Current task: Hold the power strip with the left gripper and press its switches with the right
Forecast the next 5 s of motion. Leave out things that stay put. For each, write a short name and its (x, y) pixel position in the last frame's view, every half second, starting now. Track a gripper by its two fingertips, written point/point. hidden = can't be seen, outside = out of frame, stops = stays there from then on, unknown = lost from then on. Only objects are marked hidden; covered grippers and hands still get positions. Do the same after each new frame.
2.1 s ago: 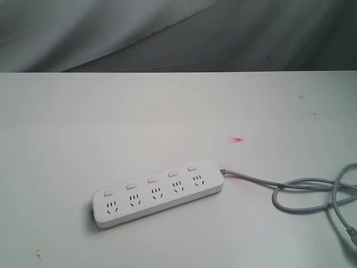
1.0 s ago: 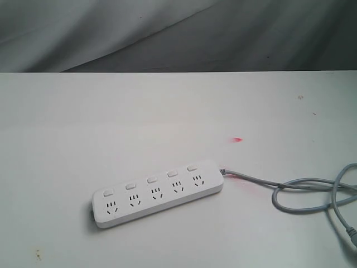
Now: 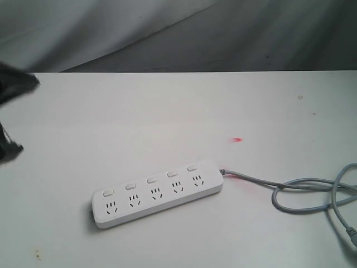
robot's left gripper: (38, 75)/(38, 76) (96, 220)/(96, 220) (103, 158)/(103, 158) (108, 182)/(108, 182) (106, 173)/(96, 226) (111, 176)/(112, 221) (116, 178)/(119, 222) (116, 183)/(119, 227) (116, 187)/(119, 219) stops

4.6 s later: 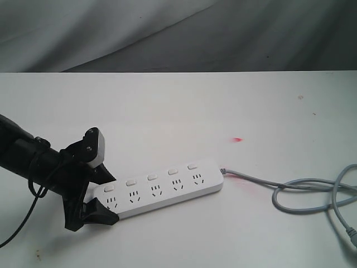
robot's right gripper: outside outside outside outside outside outside outside outside (307, 41)/(307, 41) (210, 105)/(218, 87) (159, 129)/(165, 115)

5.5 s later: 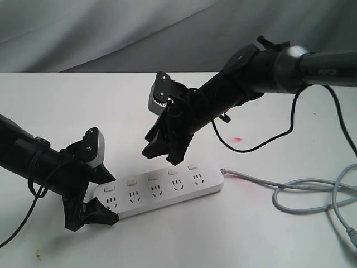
robot's right gripper: (143, 156)/(146, 141) (118, 163)/(118, 147) (104, 181)/(102, 161) (101, 183)/(100, 155) (98, 182)/(98, 154) (99, 187)/(100, 159) (103, 189)/(103, 161) (103, 192)/(104, 164) (99, 192)/(101, 164) (99, 195)/(100, 166) (95, 198)/(98, 170)

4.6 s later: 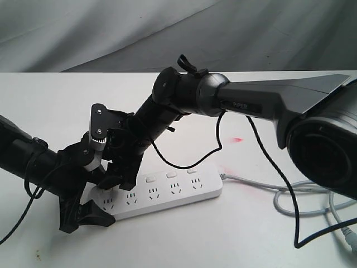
robot's right gripper: (98, 196)/(99, 168) (91, 198)/(94, 171) (110, 175)/(110, 151) (97, 189)/(97, 162) (97, 187)/(100, 160) (105, 189)/(106, 162) (104, 190)/(105, 163) (102, 189)/(103, 162) (129, 171)/(127, 147) (124, 178)/(122, 154) (122, 184)/(121, 160)

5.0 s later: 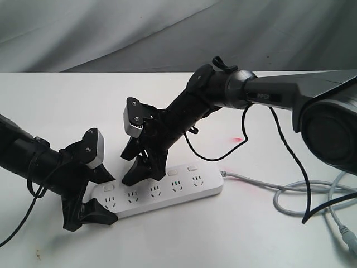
robot's right gripper: (122, 184)/(121, 160) (122, 183)/(121, 159) (120, 179)/(120, 155) (124, 178)/(124, 154) (122, 183)/(121, 158) (126, 185)/(126, 160) (136, 159)/(135, 135) (147, 168)/(146, 143) (143, 172)/(143, 147) (145, 176)/(145, 151) (147, 178)/(148, 154)

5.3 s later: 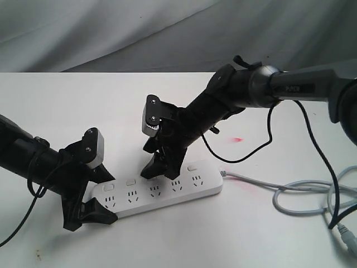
robot's right gripper: (144, 181)/(146, 156) (168, 151)/(169, 127) (166, 169)/(166, 145) (165, 172)/(166, 149) (167, 174)/(169, 151) (169, 175)/(171, 152) (172, 172)/(173, 148) (196, 141)/(195, 118) (192, 158)/(190, 135) (187, 164)/(186, 140) (188, 166)/(186, 143)

